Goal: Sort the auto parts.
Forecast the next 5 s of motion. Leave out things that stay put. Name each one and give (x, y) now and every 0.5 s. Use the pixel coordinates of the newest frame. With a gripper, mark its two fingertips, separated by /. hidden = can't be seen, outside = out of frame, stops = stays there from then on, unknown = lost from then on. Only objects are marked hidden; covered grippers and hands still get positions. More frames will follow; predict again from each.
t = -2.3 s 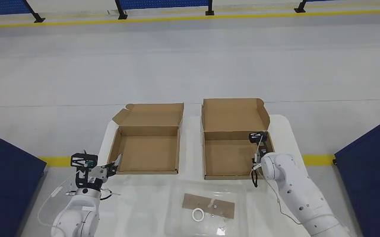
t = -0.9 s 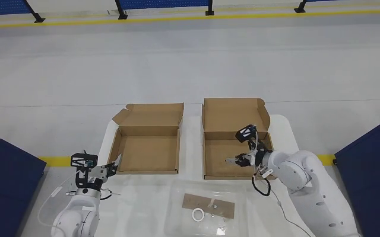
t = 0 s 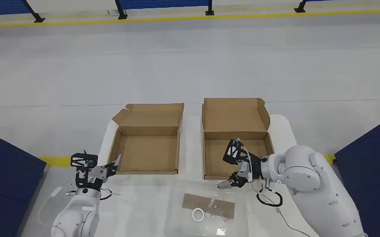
robot's right gripper: (218, 188)/(230, 157) (212, 204)/(222, 167) (211, 217)/(218, 179) (215, 230)/(220, 191) (215, 234)/(219, 194) (216, 236)/(220, 197) (216, 231)/(222, 194) (212, 224)/(220, 188) (210, 221)/(218, 189) (214, 213)/(218, 198) (214, 212)/(217, 201)

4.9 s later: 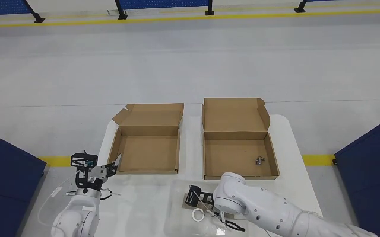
small silver nut: hidden hidden hidden hidden (214, 204) (216, 199) (220, 192) (224, 186) (235, 184) (249, 184) (260, 185)
robot's right gripper: (214, 212)/(217, 201) (214, 210)/(215, 205) (214, 207)/(215, 206) (217, 204)/(217, 203) (214, 202)/(214, 201) (218, 197)/(218, 196) (219, 198)/(219, 198) (221, 188)/(221, 188) (235, 180)/(234, 180) (244, 184)/(243, 184) (267, 183)/(265, 184)

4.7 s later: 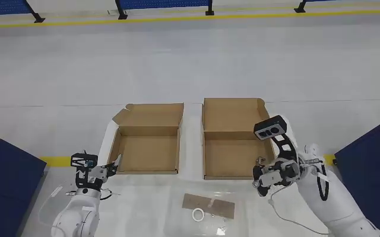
small silver nut: (255, 184) (262, 185) (274, 180) (280, 166) (290, 159) (302, 153) (292, 157) (299, 155) (293, 156) (282, 154) (282, 145)
robot's right gripper: (259, 183)/(257, 184) (266, 183)/(264, 184) (277, 178)/(275, 179) (285, 165)/(283, 166) (302, 152)/(300, 153) (326, 146)/(325, 148) (285, 158)/(283, 159) (307, 153)/(305, 154) (292, 156)/(290, 157) (284, 160)/(282, 162) (282, 141)/(280, 142)

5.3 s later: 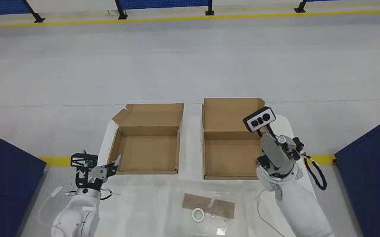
small silver nut: (282, 140) (273, 146) (278, 149) (273, 150) (268, 160) (255, 163) (249, 166) (252, 165) (254, 162) (249, 159) hidden
robot's right gripper: (284, 140)/(282, 141) (277, 144)/(275, 145) (284, 150)/(282, 151) (275, 150)/(273, 151) (270, 160)/(269, 160) (253, 165)/(253, 165) (250, 166)/(250, 166) (252, 164)/(253, 164) (255, 163)/(256, 163) (250, 158)/(250, 158) (246, 157)/(247, 157)

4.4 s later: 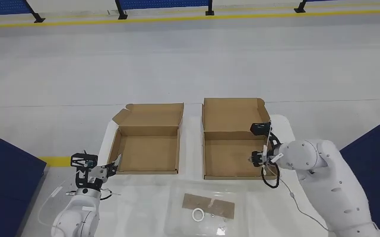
small silver nut: (249, 159) hidden hidden hidden hidden hidden hidden hidden hidden hidden (246, 152)
robot's right gripper: (249, 160)/(250, 160) (246, 157)/(247, 157) (246, 157)/(247, 157) (249, 150)/(249, 150) (245, 152)/(245, 152) (245, 150)/(246, 150) (245, 152)/(246, 152) (245, 152)/(247, 152) (239, 151)/(252, 150) (232, 148)/(261, 146) (228, 146)/(256, 141)

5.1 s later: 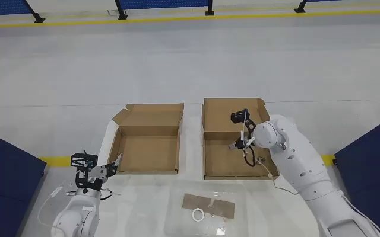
robot's right gripper: (228, 147)/(256, 139) (230, 157)/(255, 142) (212, 185)/(227, 154) (212, 202)/(221, 166) (210, 219)/(216, 179) (210, 234)/(214, 192) (210, 236)/(214, 194) (211, 232)/(217, 193) (211, 233)/(217, 194) (209, 232)/(216, 196) (210, 223)/(213, 208)

